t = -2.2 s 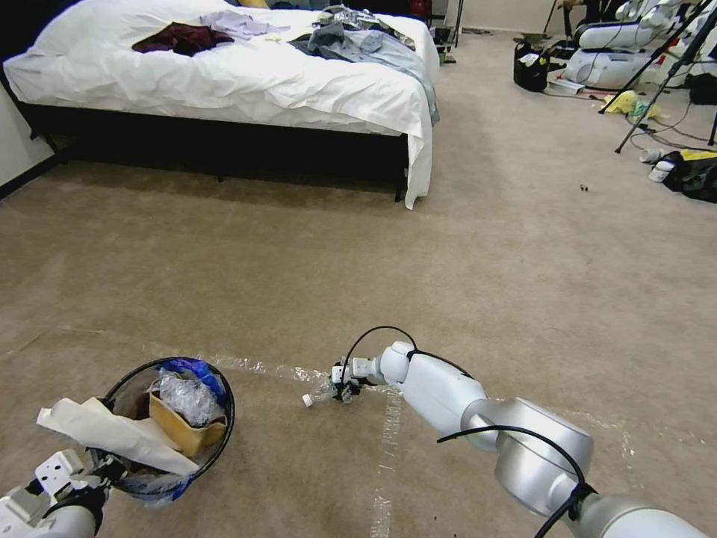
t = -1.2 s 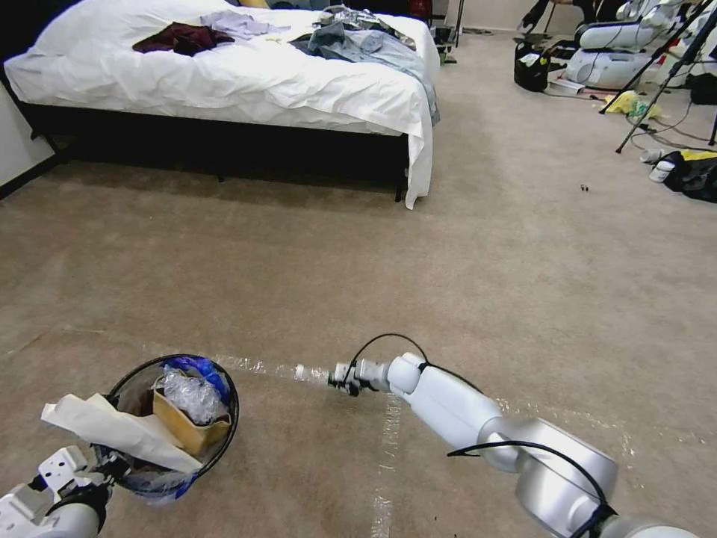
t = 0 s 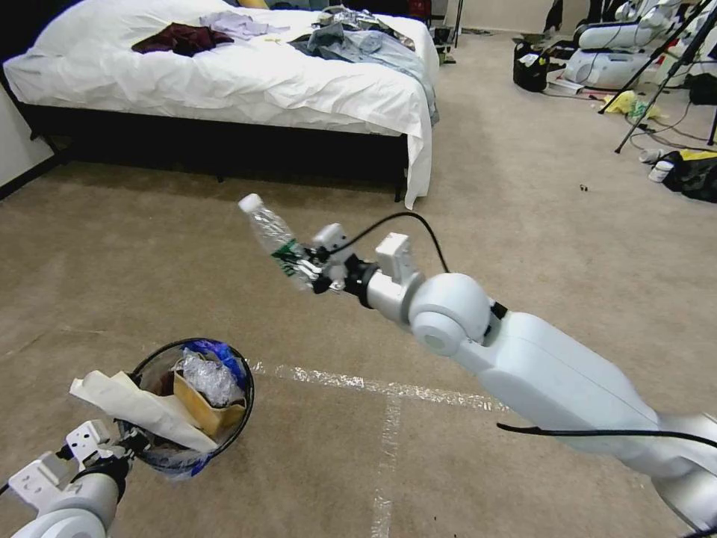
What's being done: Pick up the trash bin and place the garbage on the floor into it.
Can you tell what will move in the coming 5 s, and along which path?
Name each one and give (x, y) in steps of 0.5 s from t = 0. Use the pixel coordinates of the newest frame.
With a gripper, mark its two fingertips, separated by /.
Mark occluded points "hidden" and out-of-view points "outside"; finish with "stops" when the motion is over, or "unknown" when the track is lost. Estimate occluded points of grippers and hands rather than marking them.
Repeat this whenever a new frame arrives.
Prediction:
clear plastic bottle with green label: (280, 243) (206, 290) (197, 362) (194, 379) (189, 390) (187, 392) (191, 392) (195, 392) (196, 394) stops
robot's right gripper: (302, 248)/(295, 255) (228, 291)/(220, 299) (218, 355)/(211, 364) (216, 384)/(209, 393) (210, 394)/(202, 403) (205, 395)/(198, 404) (213, 390)/(206, 399) (215, 391)/(210, 399) (213, 388)/(199, 407) (222, 374)/(189, 419) (224, 372)/(188, 419)

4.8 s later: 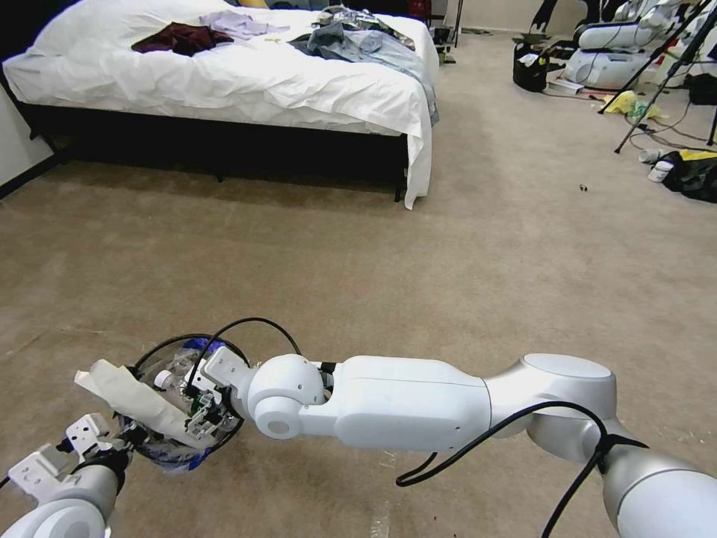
red trash bin with plastic liner: (184, 401) (184, 402) (184, 403) (184, 404) (186, 406) (189, 410) (191, 412) stops
robot's left gripper: (143, 417)/(143, 416) (143, 418)/(143, 418) (143, 417)/(143, 417) (142, 419)/(142, 419) (141, 421)/(141, 420) (148, 427)/(148, 427) (154, 437)/(154, 437) (148, 437)/(159, 427) (125, 443)/(161, 415) (107, 453)/(154, 419) (83, 451)/(136, 417)
robot's right gripper: (223, 371)/(188, 419) (222, 366)/(186, 413) (210, 354)/(169, 404) (209, 312)/(163, 359) (267, 229)/(217, 261) (331, 203)/(282, 226) (356, 208)/(308, 228) (360, 212)/(312, 231) (359, 213)/(311, 231) stops

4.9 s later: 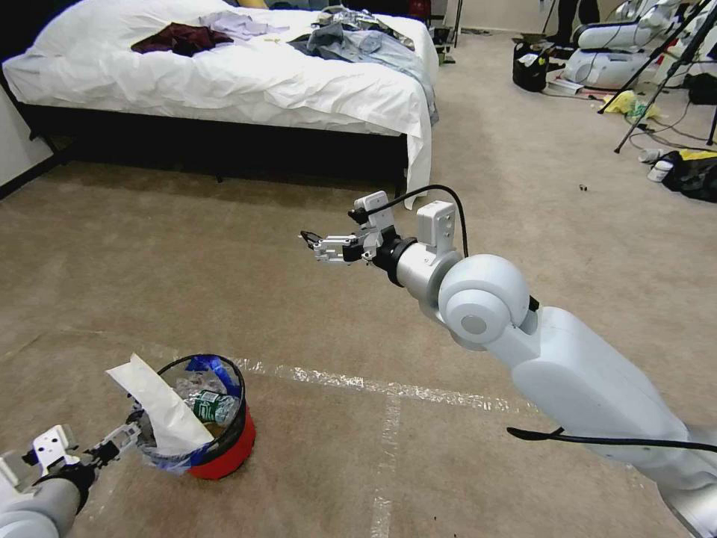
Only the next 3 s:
robot's left gripper: (92, 455)/(143, 421) (75, 383)/(133, 357) (80, 336)/(146, 324) (84, 344)/(152, 334) (80, 351)/(149, 339) stops
robot's right gripper: (352, 212)/(305, 231) (386, 181)/(339, 185) (580, 167)/(522, 165) (617, 253)/(551, 246) (586, 273)/(524, 267) stops

